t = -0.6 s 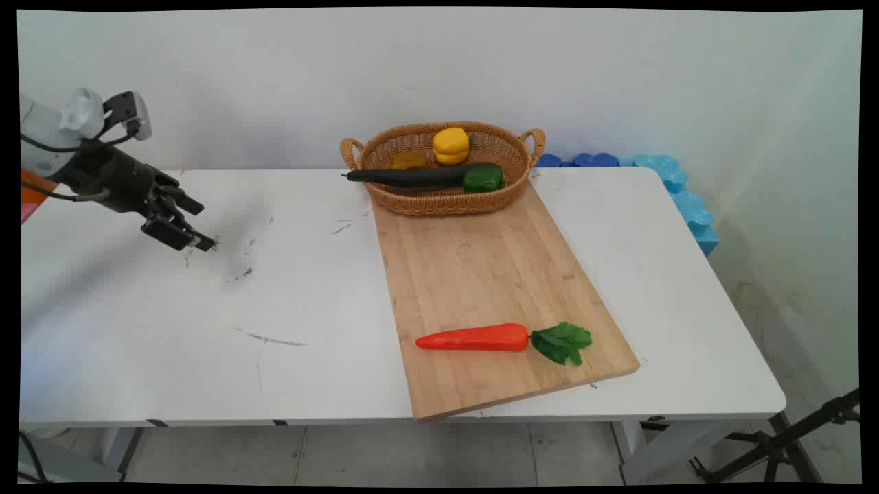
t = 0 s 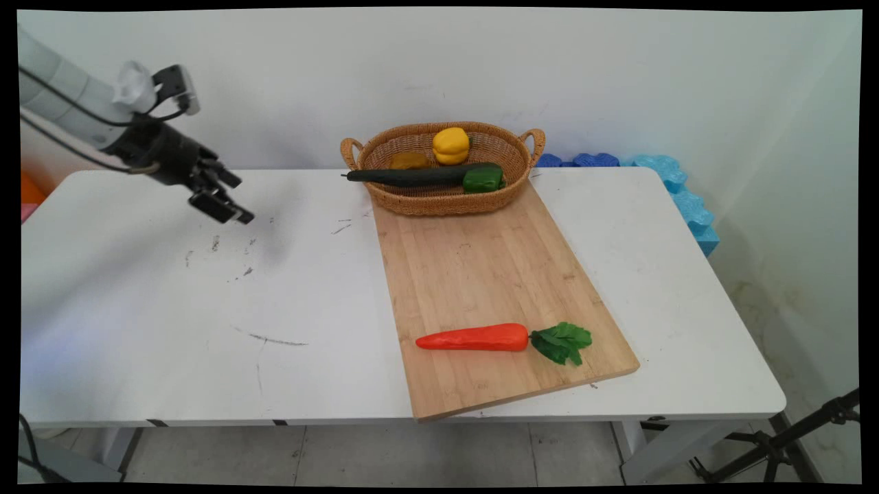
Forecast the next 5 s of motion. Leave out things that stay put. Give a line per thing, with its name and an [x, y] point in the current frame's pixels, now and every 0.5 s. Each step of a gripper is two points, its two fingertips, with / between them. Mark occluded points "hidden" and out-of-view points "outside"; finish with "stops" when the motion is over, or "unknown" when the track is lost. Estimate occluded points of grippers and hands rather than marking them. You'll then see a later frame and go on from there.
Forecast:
dark green cucumber: [424, 176] [424, 176] [424, 176] [424, 176] [424, 176] [424, 175] [425, 173] [427, 168] [427, 156] [429, 162] [432, 192]
robot gripper: [251, 220]/[239, 182] [307, 199]/[303, 175] [364, 178]/[367, 168] [405, 173]/[411, 167] [424, 180]/[430, 169] [432, 187]/[437, 172] [438, 189]/[442, 173] [439, 179]/[444, 165] [439, 165]/[446, 152] [443, 170]/[450, 157] [450, 201]/[457, 186]

